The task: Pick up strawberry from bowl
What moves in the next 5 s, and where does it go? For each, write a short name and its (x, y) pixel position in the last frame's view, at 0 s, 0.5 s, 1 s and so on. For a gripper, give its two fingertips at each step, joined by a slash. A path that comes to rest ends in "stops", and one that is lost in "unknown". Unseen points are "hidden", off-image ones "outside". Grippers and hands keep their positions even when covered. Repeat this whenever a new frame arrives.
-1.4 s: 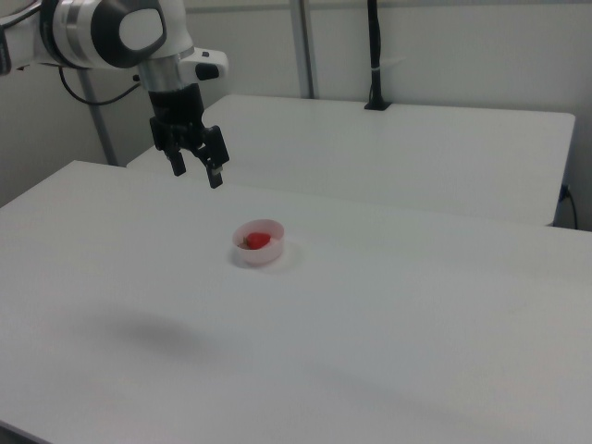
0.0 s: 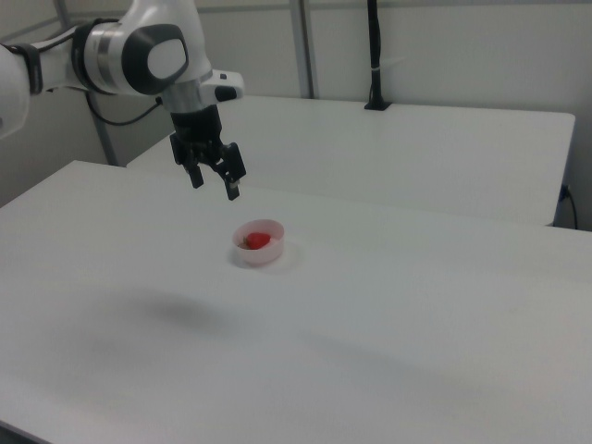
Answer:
red strawberry: (256, 241) (256, 241) (256, 241) (256, 241) (256, 241) (256, 241) (257, 241) (260, 242) (261, 242) (262, 237) (264, 227)
gripper: (234, 198)/(201, 187) (244, 211)/(212, 202) (251, 219)/(223, 207) (251, 232)/(238, 212) (255, 244)/(250, 224) (259, 246)/(254, 226) (261, 251)/(256, 232) (260, 251)/(257, 236) (260, 256)/(256, 238) (263, 245)/(260, 233) (262, 226)/(256, 215)

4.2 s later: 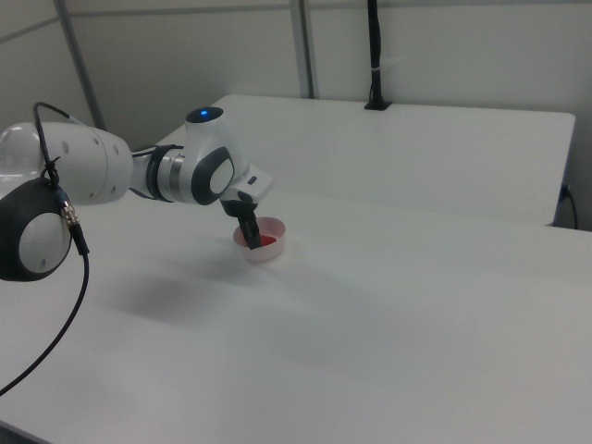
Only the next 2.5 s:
red strawberry: (262, 242) (263, 232) (266, 225) (312, 266) (349, 300) (351, 306)
gripper: (260, 254)/(257, 240) (265, 229)/(262, 217) (270, 232)/(260, 224) (332, 271)/(315, 266) (359, 306)/(337, 300) (359, 279)/(319, 270)

